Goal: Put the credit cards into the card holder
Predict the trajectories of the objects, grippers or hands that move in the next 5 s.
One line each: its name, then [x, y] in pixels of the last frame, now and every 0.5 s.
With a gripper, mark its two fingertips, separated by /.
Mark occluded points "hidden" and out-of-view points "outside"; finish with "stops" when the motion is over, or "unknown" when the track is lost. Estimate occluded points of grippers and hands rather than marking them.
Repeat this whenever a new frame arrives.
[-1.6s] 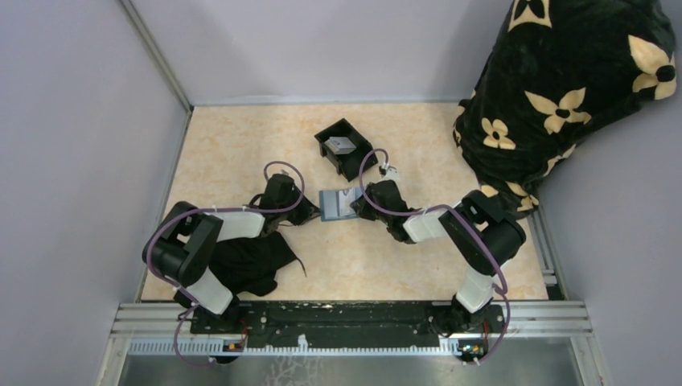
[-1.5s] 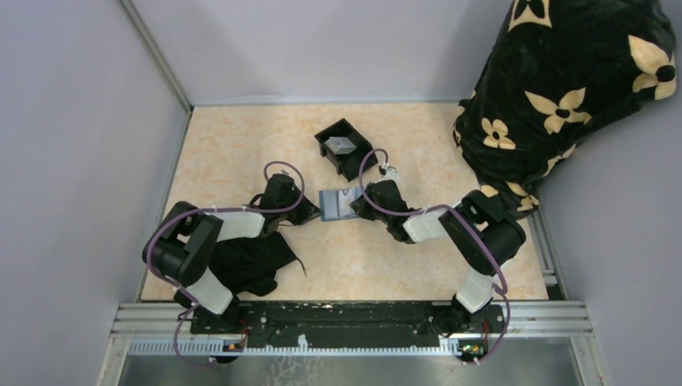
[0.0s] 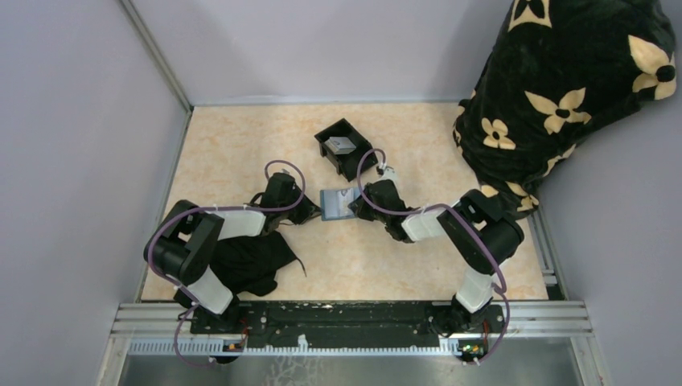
blue card holder: [346, 203] [345, 200] [345, 200] [349, 198] [352, 198] [357, 201] [362, 204] stops
robot's left gripper: [321, 212]/[323, 211] [322, 212]/[323, 210] [323, 211]/[324, 210] [323, 212]/[325, 211] [324, 211]/[326, 210] [327, 208]/[330, 205] [334, 205]/[337, 202] stops
robot's right gripper: [351, 205]/[351, 205] [348, 204]/[349, 204] [341, 202]/[349, 203] [344, 200]/[355, 200] [348, 200]/[361, 199] [347, 207]/[364, 204] [349, 210]/[367, 205] [354, 208]/[373, 203] [370, 189]/[371, 189] stops

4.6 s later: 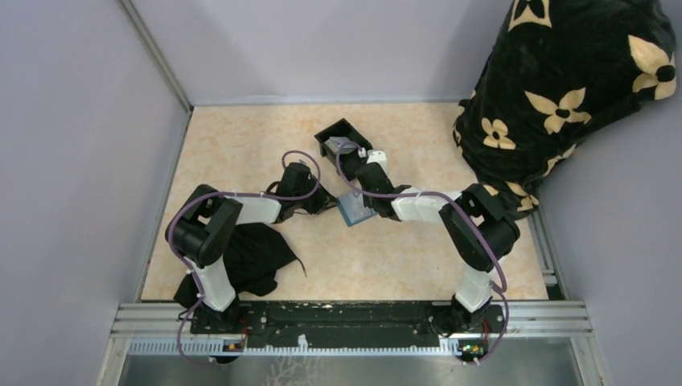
robot's right gripper: [372, 194]/[372, 194] [367, 192]/[367, 192] [363, 192]/[363, 192] [364, 192]/[365, 192] [369, 191]/[369, 191] [370, 196]/[370, 196] [364, 200]/[365, 200] [364, 199]/[370, 198] [378, 200]/[397, 200] [391, 211]/[411, 215] [384, 206]/[401, 212]

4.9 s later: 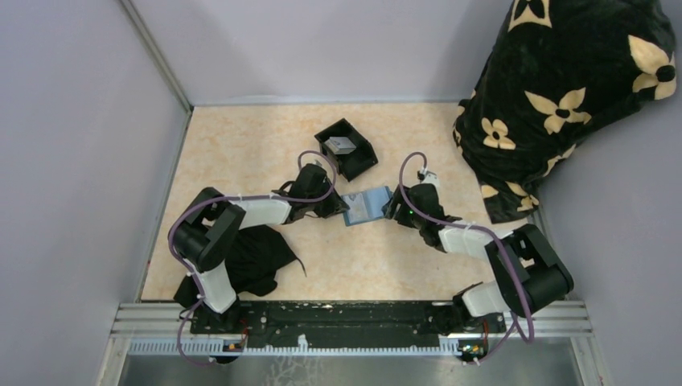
blue card holder: [368, 206] [367, 205] [368, 204] [368, 204] [368, 204] [367, 206] [363, 209] [359, 213] [360, 212] [360, 214] [355, 222]
robot's left gripper: [344, 209]/[348, 207] [344, 210]/[348, 207] [344, 210]/[348, 208] [344, 210]/[348, 208] [342, 210]/[348, 206] [329, 216]/[341, 208] [332, 228]/[342, 219] [341, 240]/[352, 227] [343, 241]/[353, 227] [337, 230]/[346, 217] [333, 229]/[343, 217]
robot's right gripper: [385, 207]/[402, 213] [384, 201]/[399, 208] [385, 194]/[401, 202] [386, 185]/[400, 191] [398, 193]/[398, 193] [400, 201]/[401, 201] [395, 197]/[396, 197] [385, 195]/[385, 195] [380, 190]/[380, 191] [377, 191]/[377, 192] [364, 203]/[365, 203]

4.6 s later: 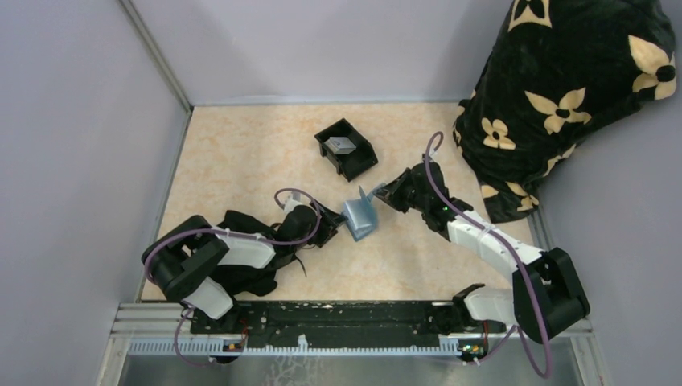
blue card holder: [360, 214] [355, 223] [353, 225] [352, 226] [352, 227] [351, 226] [349, 225] [347, 223] [342, 224] stops
robot's left gripper: [336, 229]/[345, 217] [332, 229]/[342, 218] [327, 234]/[335, 226] [326, 235]/[333, 228] [324, 237]/[330, 230] [311, 242]/[318, 236] [319, 235]/[327, 229] [333, 229]/[341, 223] [312, 238]/[322, 232] [311, 236]/[322, 230] [297, 246]/[307, 241]
robot's right gripper: [375, 191]/[376, 192] [363, 206]/[364, 206] [358, 214]/[359, 214] [338, 218]/[352, 216] [339, 213]/[352, 211] [367, 208]/[380, 210] [353, 220]/[367, 226] [346, 220]/[358, 226] [343, 219]/[354, 225] [339, 220]/[351, 225] [336, 221]/[349, 225]

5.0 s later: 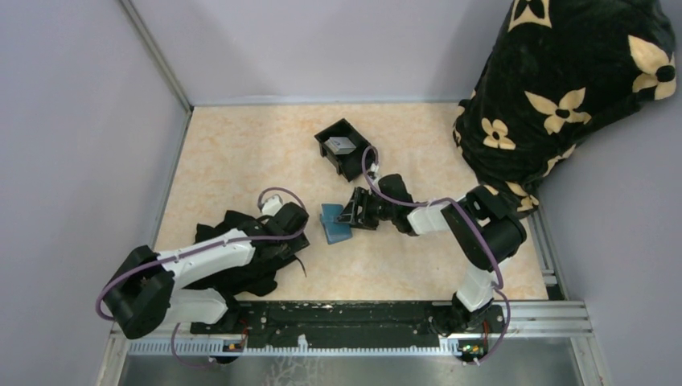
blue card holder: [337, 223] [335, 223] [335, 224] [335, 225] [334, 226] [345, 224] [368, 216] hidden [367, 215] [364, 213] hidden
robot's left gripper: [297, 246]/[307, 241] [311, 209]/[322, 204] [311, 219]/[321, 215] [313, 228]/[323, 224] [314, 227]/[324, 223] [306, 225]/[320, 219] [299, 213]/[312, 205] [292, 224]/[305, 215] [286, 225]/[299, 216] [307, 224]/[317, 217] [344, 219]/[353, 214]
robot's right gripper: [336, 221]/[349, 225] [335, 221]/[348, 224] [334, 222]/[347, 224] [332, 223]/[345, 225] [334, 227]/[338, 228] [346, 225]/[348, 225] [377, 205]/[378, 204] [379, 211]/[380, 210] [371, 219]/[372, 219] [370, 201]/[372, 201] [364, 212]/[366, 211]

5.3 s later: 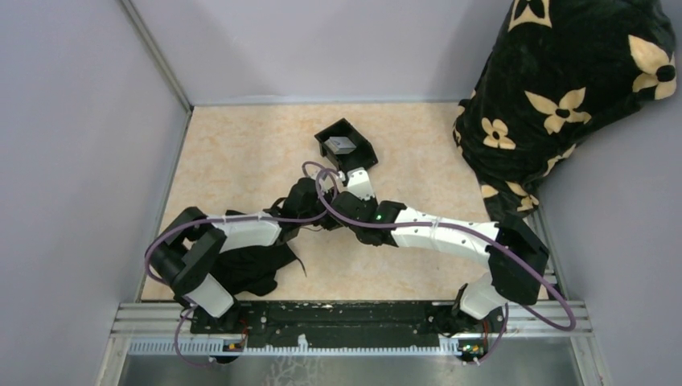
robot's left gripper: [355, 220]/[362, 216] [365, 223]/[370, 220] [365, 227]/[371, 224] [352, 232]/[359, 228] [346, 232]/[353, 229] [346, 230]/[354, 226] [354, 226]/[363, 222] stops
robot's right gripper: [367, 217]/[368, 216] [372, 219]/[373, 219] [369, 225]/[375, 223] [360, 232]/[373, 228] [348, 227]/[362, 222] [388, 215]/[402, 217] [379, 218]/[392, 218] [380, 221]/[389, 221] [381, 217]/[387, 217] stops

